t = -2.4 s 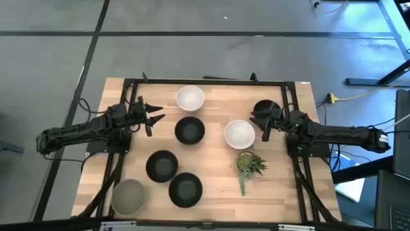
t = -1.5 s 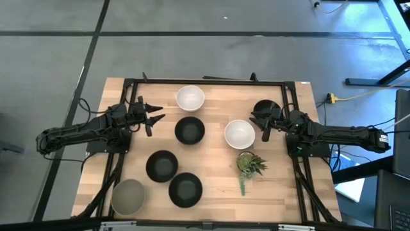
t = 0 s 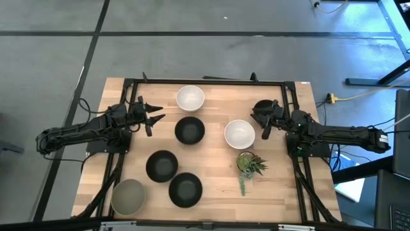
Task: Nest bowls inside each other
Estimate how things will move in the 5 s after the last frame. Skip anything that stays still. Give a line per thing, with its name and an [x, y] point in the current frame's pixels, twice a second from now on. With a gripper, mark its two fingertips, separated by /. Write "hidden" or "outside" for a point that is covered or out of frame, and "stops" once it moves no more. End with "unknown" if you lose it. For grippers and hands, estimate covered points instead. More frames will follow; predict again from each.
black bowl: [267, 113] [267, 113] [267, 113] [267, 113] [267, 113] [267, 113] [267, 113] [267, 113] [267, 112] [261, 105] [240, 101]
robot's right gripper: [251, 114]/[253, 109] [251, 111]/[253, 107] [260, 115]/[262, 111] [265, 123]/[268, 118] [262, 126]/[264, 122] [260, 126]/[263, 121] [260, 128]/[263, 123] [260, 128]/[262, 125] [260, 126]/[260, 126] [255, 116]/[255, 116] [235, 113]/[235, 113]

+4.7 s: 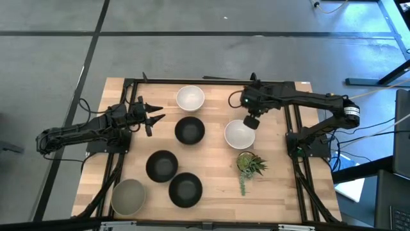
black bowl: [258, 101] [227, 105] [201, 119] [193, 128] [197, 127] stops
black bowl: [190, 130] [190, 130] [190, 130] [191, 131] [196, 128] [199, 126] stops
robot's right gripper: [250, 111]/[250, 111] [223, 119]/[223, 119] [201, 136]/[201, 136] [199, 142]/[199, 142] [203, 143]/[202, 143] [203, 143]/[203, 141] [203, 145]/[201, 140] [200, 121]/[200, 112] [233, 105]/[235, 96] [250, 117]/[251, 109] [251, 115]/[252, 107]

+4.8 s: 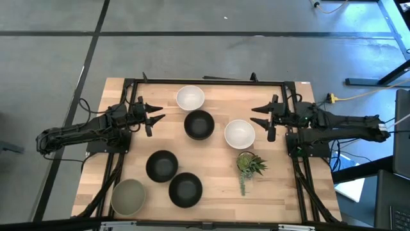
black bowl: [161, 166] [161, 166] [161, 166] [161, 166] [161, 166] [161, 166] [161, 166] [166, 158] [181, 133] [192, 124] [198, 126]
robot's left gripper: [163, 109]/[165, 115] [163, 108]/[165, 115] [165, 111]/[166, 118] [163, 124]/[163, 131] [164, 143]/[164, 151] [164, 149]/[164, 157] [164, 151]/[164, 154] [167, 144]/[167, 144] [180, 115]/[180, 115] [191, 109]/[191, 109] [196, 113]/[196, 113]
robot's right gripper: [250, 118]/[252, 110] [252, 109]/[255, 101] [252, 108]/[255, 101] [252, 108]/[255, 101] [250, 110]/[253, 102] stops

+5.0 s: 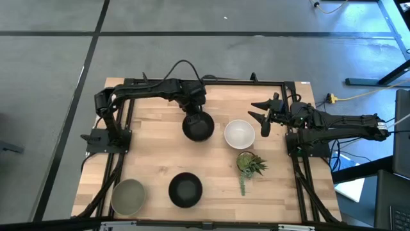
robot's left gripper: [196, 113]/[196, 113] [196, 113]/[196, 114] [196, 113]/[196, 115] [193, 104]/[195, 111] [196, 97]/[196, 105] [185, 121]/[183, 129] [184, 134]/[182, 143] [184, 160]/[183, 168] [184, 171]/[183, 178] stops

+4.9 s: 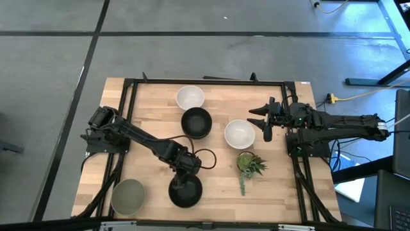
black bowl: [185, 190] [185, 190] [184, 189] [188, 167] [191, 146] [194, 132] [195, 128] [195, 124] stops
robot's left gripper: [186, 169]/[186, 177] [186, 169]/[186, 175] [186, 172]/[186, 172] [183, 169]/[183, 169] [185, 135]/[185, 135] [192, 108]/[192, 108] [191, 107]/[191, 107] [189, 110]/[190, 111] [188, 108]/[190, 113] [188, 107]/[190, 114] [177, 121]/[175, 130]

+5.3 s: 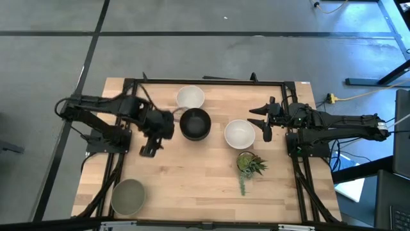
grey-green bowl: [128, 197] [128, 197] [128, 197] [128, 197] [129, 197] [142, 195] [167, 172] [189, 134] [189, 110] [192, 127] [192, 124]
robot's left gripper: [166, 140]/[163, 148] [150, 170]/[146, 178] [138, 177]/[134, 186] [140, 177]/[137, 186] [138, 180]/[137, 183] [142, 180]/[142, 180] [174, 165]/[174, 165] [191, 122]/[191, 122] [180, 99]/[180, 99] [185, 116]/[185, 116] [184, 112]/[184, 112]

